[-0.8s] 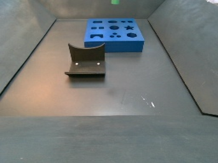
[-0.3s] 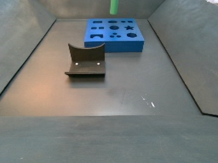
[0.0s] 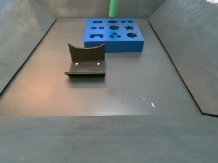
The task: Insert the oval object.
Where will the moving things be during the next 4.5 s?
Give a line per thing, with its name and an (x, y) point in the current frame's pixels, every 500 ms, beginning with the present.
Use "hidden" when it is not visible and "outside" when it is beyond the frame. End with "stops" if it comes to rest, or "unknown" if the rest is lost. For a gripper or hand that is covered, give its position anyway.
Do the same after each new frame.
green oval peg: (113, 8) (115, 10) (115, 10) (115, 11) (115, 11) (114, 11) (114, 11) (113, 11) (114, 12) (110, 13)

